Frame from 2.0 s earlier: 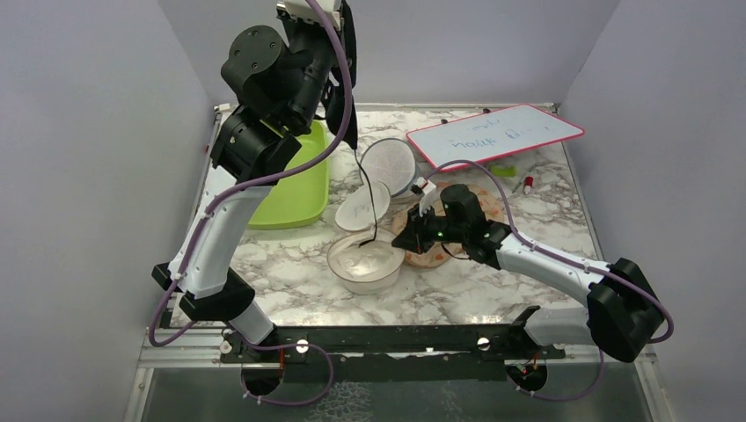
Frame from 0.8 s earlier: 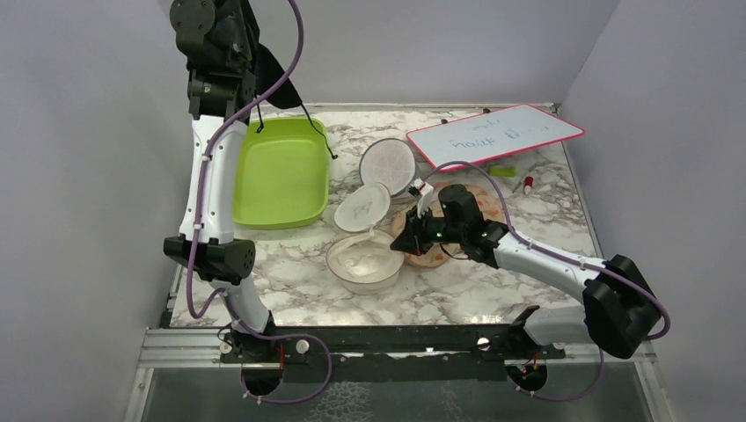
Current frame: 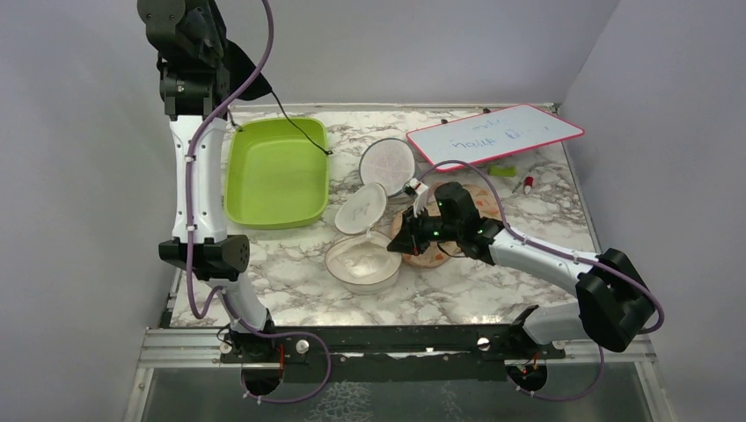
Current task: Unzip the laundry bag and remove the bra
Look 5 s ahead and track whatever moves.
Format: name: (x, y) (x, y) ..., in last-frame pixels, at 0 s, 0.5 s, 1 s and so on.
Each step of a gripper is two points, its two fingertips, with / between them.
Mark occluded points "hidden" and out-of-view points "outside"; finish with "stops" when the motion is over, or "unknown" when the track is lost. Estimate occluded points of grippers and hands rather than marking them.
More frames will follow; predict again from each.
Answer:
black bra: (239, 68) (244, 71) (243, 79) (232, 93) (238, 116) (266, 150) (286, 170) (295, 175) stops
robot's left gripper: outside outside outside outside outside (241, 77)/(244, 76) (259, 148)/(262, 147) (265, 167)/(268, 166) (287, 187)/(294, 185) (301, 178)/(331, 179) (371, 261)/(383, 270)
robot's right gripper: (388, 247)/(388, 247) (387, 248)/(388, 247) (387, 246)/(388, 246) (387, 246)/(387, 246) (388, 247)/(388, 247) (388, 247)/(388, 246) (387, 248)/(388, 247) (388, 249)/(388, 248) (388, 249)/(388, 248) (389, 251)/(389, 251) (396, 263)/(396, 263)

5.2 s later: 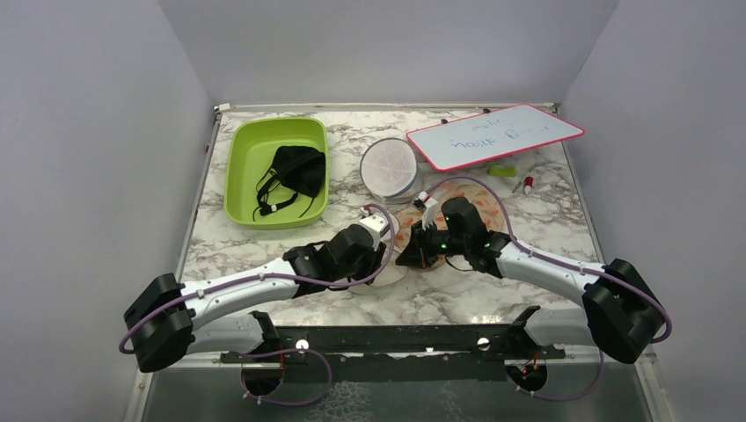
cream round mesh laundry bag: (371, 254) (371, 253) (368, 249) (369, 250) (374, 252) (380, 253) (383, 253) (383, 253) (384, 250) stops
robot's left gripper: (372, 263)/(380, 268) (360, 255)/(377, 265) (360, 253)/(379, 264) (371, 247)/(387, 257) (383, 256)/(391, 261) (380, 260)/(388, 264) (380, 266)/(388, 270) (379, 265)/(390, 271) (379, 259)/(396, 267) (384, 253)/(398, 259) (379, 249)/(403, 259)
robot's right gripper: (396, 261)/(397, 261) (397, 253)/(398, 253) (396, 241)/(397, 241) (393, 242)/(393, 242) (396, 247)/(397, 246) (401, 253)/(402, 252) (404, 281)/(416, 273) (395, 268)/(403, 264) (400, 260)/(400, 260) stops

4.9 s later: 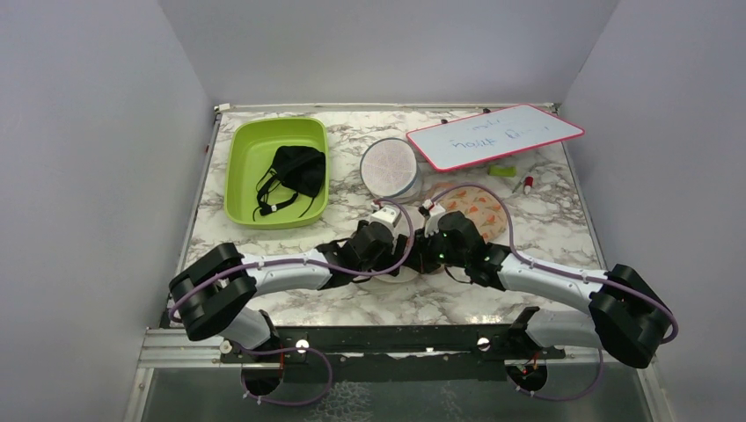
cream round mesh laundry bag: (388, 248) (389, 249) (388, 251) (389, 253) (389, 254) (393, 255) (397, 255) stops
robot's left gripper: (379, 249)/(402, 259) (380, 249)/(400, 258) (378, 257)/(380, 258) (382, 258)/(387, 261) (378, 261)/(396, 272) (381, 262)/(403, 279) (387, 266)/(397, 273) (390, 269)/(397, 275) (397, 271)/(409, 282) (398, 269)/(409, 279) (405, 268)/(407, 270)
robot's right gripper: (401, 261)/(402, 261) (405, 264)/(406, 264) (407, 265)/(408, 265) (404, 272)/(412, 267) (405, 269)/(410, 266) (407, 269)/(409, 268) (411, 275)/(412, 274) stops

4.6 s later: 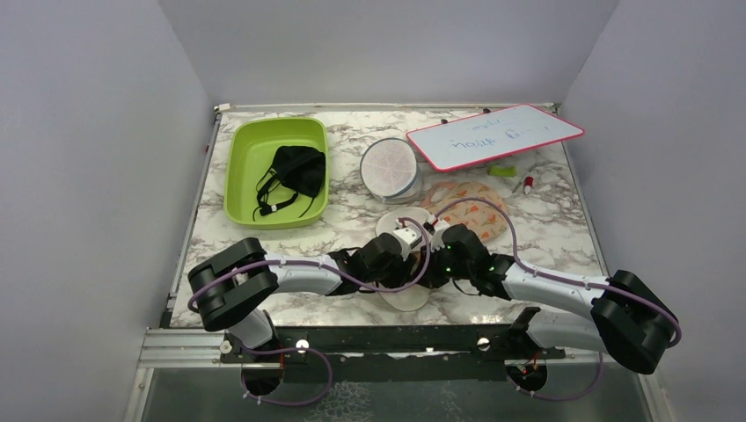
cream round mesh laundry bag: (402, 259) (401, 258) (395, 257) (389, 259) (388, 259) (389, 257) (386, 257) stops
white bra: hidden (400, 267) (396, 270) (394, 271) (394, 265) (394, 254) (381, 214) (335, 164) (301, 166) (286, 187) (278, 196)
robot's left gripper: (400, 270)/(409, 278) (406, 264)/(408, 267) (401, 266)/(403, 268) (402, 269)/(403, 272) (406, 243)/(408, 246) (397, 233)/(400, 235) (391, 179)/(394, 180) (334, 120)/(338, 120) (289, 121)/(292, 121) (261, 166)/(266, 163) (256, 174)/(291, 161)
robot's right gripper: (411, 279)/(413, 278) (411, 278)/(413, 277) (411, 265)/(416, 263) (411, 259)/(414, 257) (408, 258)/(410, 257) (409, 255)/(411, 254) (408, 257)/(410, 256) (409, 260)/(410, 260) (409, 260)/(410, 259) (405, 261)/(406, 260) (396, 268)/(401, 265)

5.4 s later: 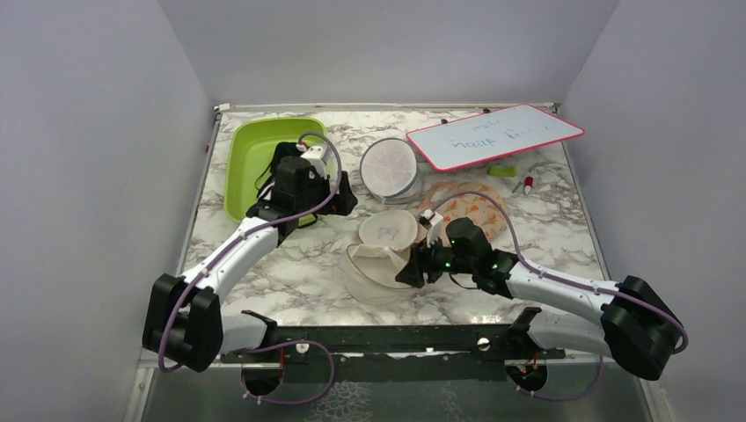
cream round mesh laundry bag: (380, 259) (382, 261) (383, 262) (384, 262) (382, 261) (381, 256) (384, 243) (381, 240) (379, 241) (372, 238) (369, 236)
robot's left gripper: (326, 196)/(356, 199) (352, 224)/(377, 226) (357, 229)/(382, 232) (358, 226)/(383, 229) (359, 220)/(384, 225) (355, 212)/(381, 219) (344, 191)/(373, 202) (348, 161)/(376, 180) (364, 180)/(378, 202) (368, 184)/(370, 186) (355, 182)/(357, 184)
robot's right gripper: (396, 277)/(406, 269) (404, 293)/(410, 290) (401, 271)/(420, 262) (413, 229)/(426, 227) (404, 234)/(411, 234) (405, 230)/(405, 230) (407, 209)/(408, 208) (407, 200)/(407, 199) (409, 204)/(409, 203) (406, 199)/(413, 191) (391, 239)/(402, 236)

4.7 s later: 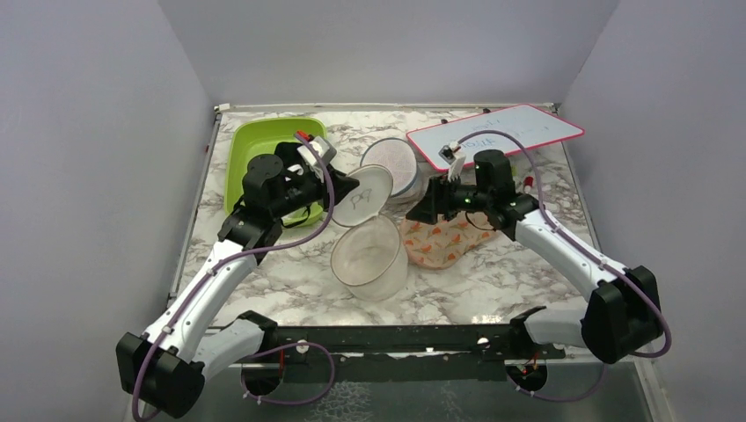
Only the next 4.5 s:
cream round mesh laundry bag: (368, 237) (369, 235) (372, 244) (373, 252) (373, 255) stops
robot's left gripper: (358, 179)/(360, 181) (356, 183)/(358, 185) (362, 214)/(363, 217) (384, 254)/(384, 256) (386, 258)/(386, 264) (389, 263)/(391, 284) (392, 280)/(393, 299) (393, 248)/(397, 285) (375, 190)/(394, 226) (226, 130)/(273, 121)
robot's right gripper: (407, 216)/(418, 210) (389, 242)/(395, 241) (389, 220)/(391, 220) (389, 221)/(394, 220) (407, 201)/(431, 194) (418, 190)/(443, 179) (420, 189)/(446, 178) (423, 193)/(449, 180) (426, 192)/(454, 178) (454, 175)/(488, 161)

